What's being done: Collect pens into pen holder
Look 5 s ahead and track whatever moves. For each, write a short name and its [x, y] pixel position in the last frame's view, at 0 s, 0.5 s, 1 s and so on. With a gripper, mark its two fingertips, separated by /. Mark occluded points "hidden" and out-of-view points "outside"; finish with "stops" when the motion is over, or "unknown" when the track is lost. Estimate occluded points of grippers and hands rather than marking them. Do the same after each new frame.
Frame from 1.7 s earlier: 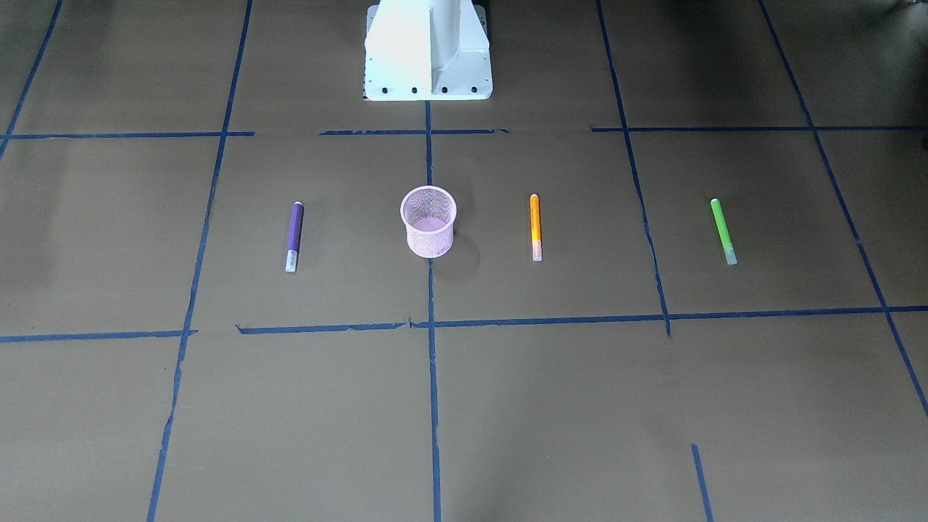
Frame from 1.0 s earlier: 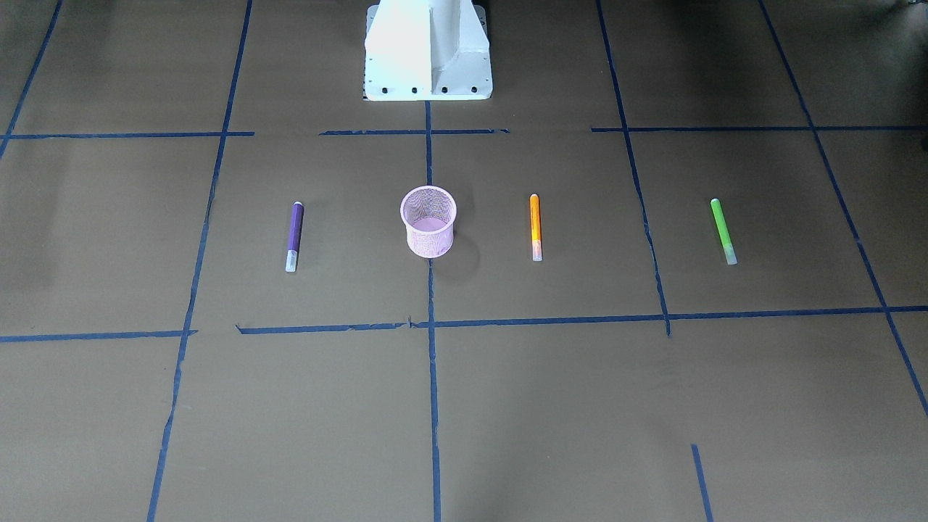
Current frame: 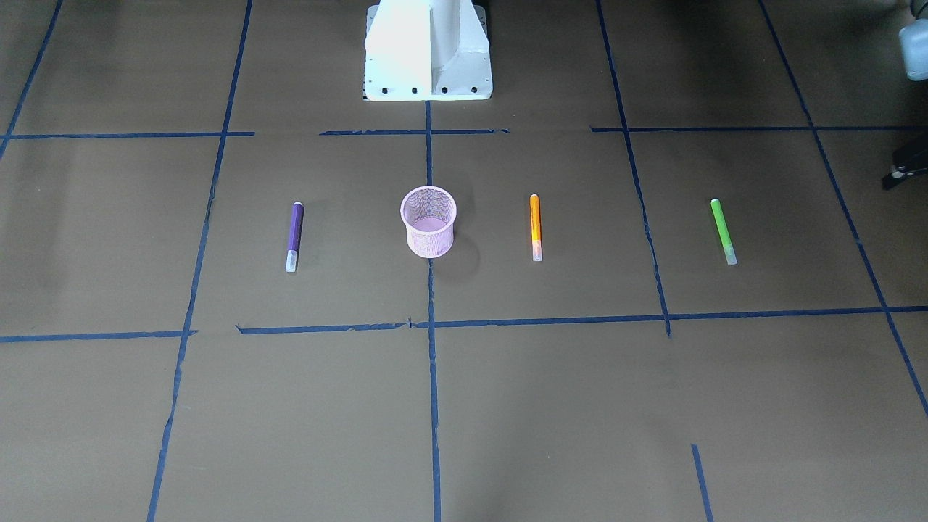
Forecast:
green pen: [724, 232] [724, 232] [724, 232] [724, 232] [724, 232] [724, 232] [718, 235] [713, 238] [662, 251] [586, 269] [484, 232]
robot's left gripper: outside/[885, 188] [855, 221]/[805, 219] [798, 232]/[751, 233] [757, 233]/[713, 232] [732, 238]/[699, 237] [726, 238]/[704, 237] [721, 238]/[707, 238] [712, 245]/[703, 245] [682, 275]/[673, 275] [594, 281]/[584, 281] [475, 240]/[464, 237]

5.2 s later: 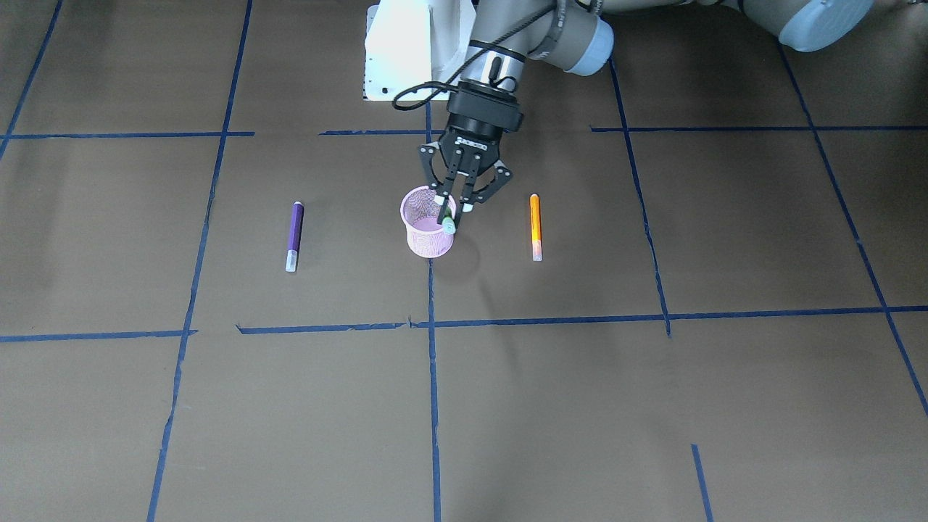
green pen: [445, 218] [422, 205] [427, 211] [432, 218] stops
robot's left gripper: [451, 230]/[440, 227] [424, 216]/[413, 213] [430, 213]/[402, 205] [441, 186]/[385, 165] [517, 188]/[460, 176] [575, 174]/[519, 160] [578, 172]/[521, 158] stops

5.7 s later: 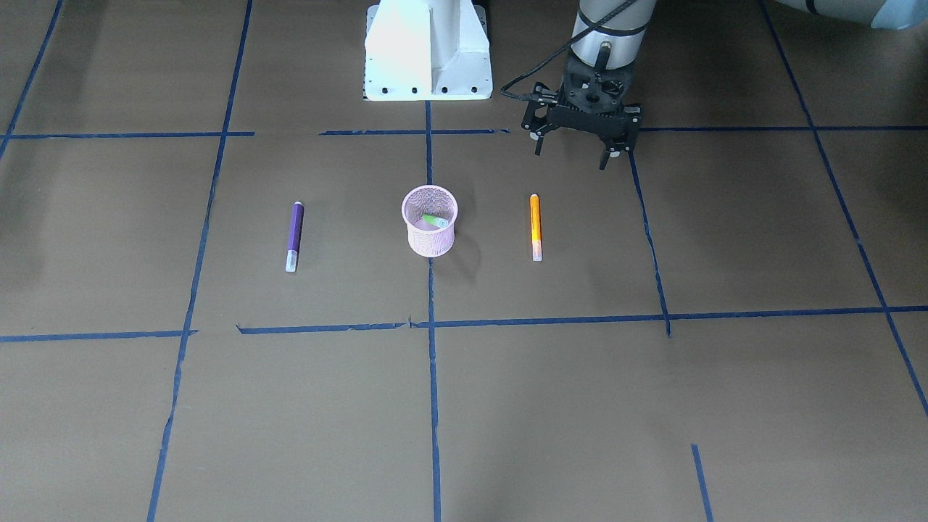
yellow pen: hidden hidden hidden [246, 248] [348, 222] [392, 213] [405, 212] [417, 212] [424, 217] [430, 222] [431, 222]
robot's left gripper: [600, 168]/[542, 155] [670, 174]/[609, 157] [725, 167]/[663, 155] [729, 157]/[667, 152] [726, 156]/[664, 153] [722, 155]/[661, 154] [722, 156]/[660, 155] [721, 156]/[660, 155] [720, 155]/[659, 154] [671, 156]/[614, 154] [622, 165]/[568, 166]
robot's right gripper: outside outside [76, 254]/[64, 258] [244, 252]/[233, 255] [365, 220]/[354, 223] [409, 212]/[398, 215] [419, 212]/[409, 215] [423, 213]/[413, 215] [441, 203]/[404, 210] [432, 214]/[377, 224] [371, 244]/[311, 250]

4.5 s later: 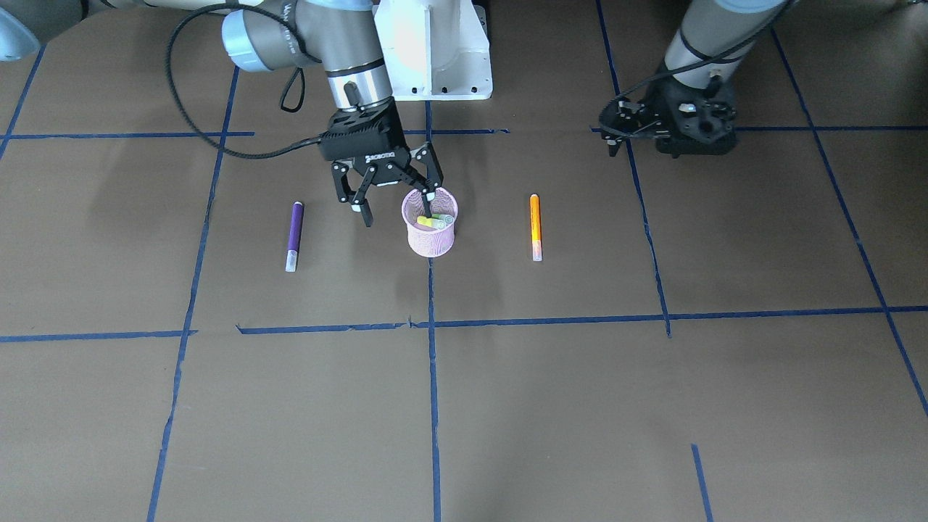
orange pen: [535, 228] [535, 228] [535, 228] [535, 228] [535, 228] [535, 228] [535, 228] [535, 228] [523, 231] [510, 235] [498, 239]
robot's left gripper: [669, 156]/[612, 154] [621, 166]/[567, 167] [590, 195]/[540, 199] [563, 226]/[529, 230] [554, 229]/[525, 233] [551, 228]/[524, 231] [550, 228]/[524, 231] [547, 228]/[526, 230] [540, 228]/[531, 229] [534, 228]/[525, 229] [501, 237]/[492, 235]
robot's right gripper: [430, 215]/[375, 225] [367, 245]/[308, 251] [268, 262]/[201, 275] [210, 263]/[143, 283] [203, 263]/[136, 283] stops

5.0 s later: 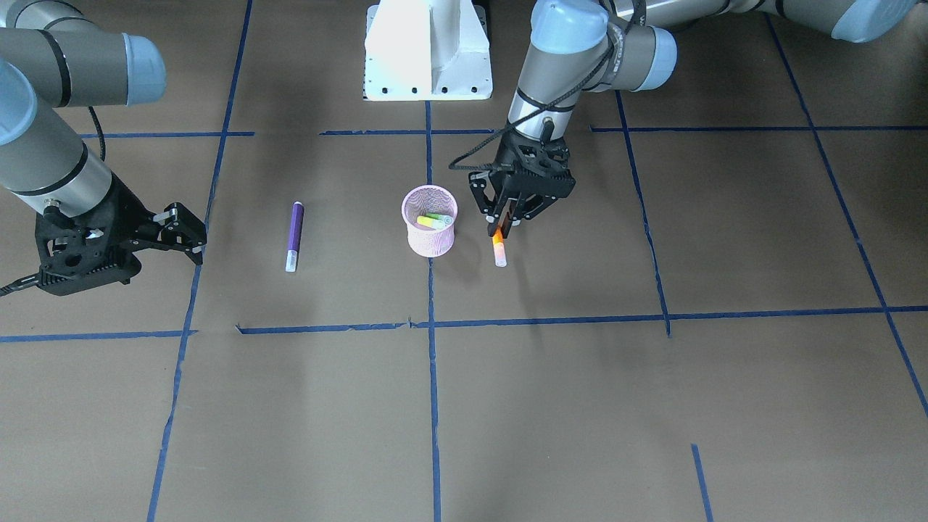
orange pen: [497, 239] [466, 225] [435, 211] [424, 210] stops
robot's left gripper: [499, 237]/[490, 235] [454, 229]/[443, 226] [425, 218]/[415, 215] [424, 223]/[413, 219] [437, 212]/[385, 188] [459, 201]/[407, 176] [542, 202]/[487, 184] [609, 208]/[554, 188] [622, 205]/[566, 186] stops
robot's right gripper: [199, 262]/[132, 281] [199, 262]/[131, 281] [197, 262]/[130, 281] [197, 263]/[129, 282] [197, 263]/[130, 282] [197, 263]/[129, 281] [202, 263]/[135, 279] [244, 267]/[182, 278] [290, 269]/[235, 273] [306, 265]/[263, 269] [311, 257]/[280, 260]

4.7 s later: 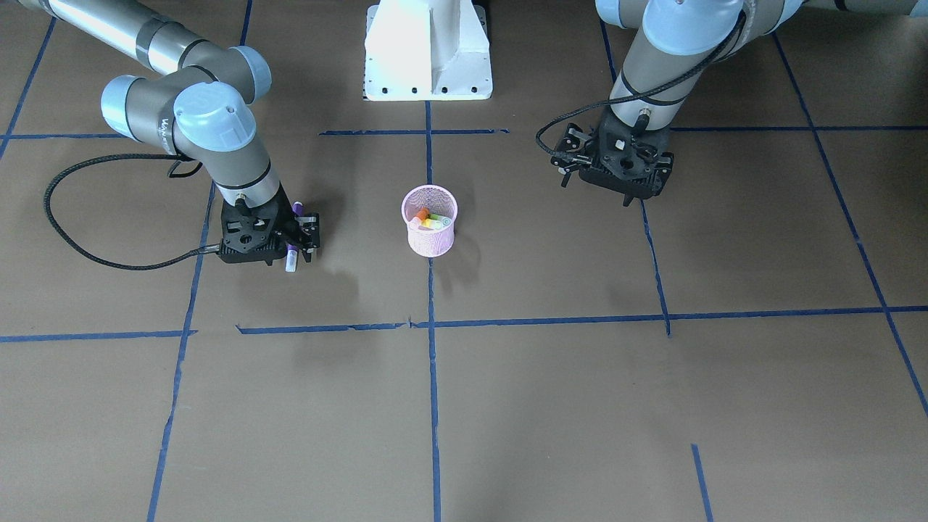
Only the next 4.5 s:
purple pen: [294, 236] [295, 236] [295, 236] [296, 236] [312, 236] [337, 228] [373, 211] [388, 207] [402, 207] [415, 215]
robot's right gripper: [308, 261]/[271, 265] [311, 255]/[282, 259] [303, 255]/[284, 257] [301, 253]/[291, 254] [310, 251]/[299, 253] [347, 239]/[336, 240] [384, 213]/[374, 214] [399, 212]/[389, 212] [403, 211]/[392, 212] [422, 204]/[389, 206]

